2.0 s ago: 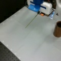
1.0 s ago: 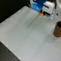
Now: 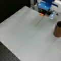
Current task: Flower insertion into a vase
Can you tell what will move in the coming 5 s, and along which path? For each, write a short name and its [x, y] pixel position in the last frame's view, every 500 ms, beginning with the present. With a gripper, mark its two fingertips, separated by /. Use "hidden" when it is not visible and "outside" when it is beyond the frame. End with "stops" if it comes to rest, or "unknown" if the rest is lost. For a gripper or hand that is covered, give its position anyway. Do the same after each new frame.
flower with green stem: [47, 13] [51, 12] [55, 12] [58, 12] [58, 12] [59, 13] [60, 14] [59, 17] hidden hidden [60, 17]
gripper: [49, 11]/[49, 11] [52, 10]/[53, 10] [58, 11]/[59, 11] [59, 10]/[60, 11] [59, 11]/[60, 11] [60, 11]/[60, 11] outside outside outside outside outside

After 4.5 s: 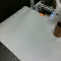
flower with green stem: hidden [60, 17] [60, 20] [60, 22] [60, 23] [60, 24] hidden hidden [60, 25] [60, 25] hidden

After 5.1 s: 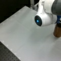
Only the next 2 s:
gripper: outside outside [60, 13]/outside [53, 13]/[60, 19] [40, 15]/[48, 21]

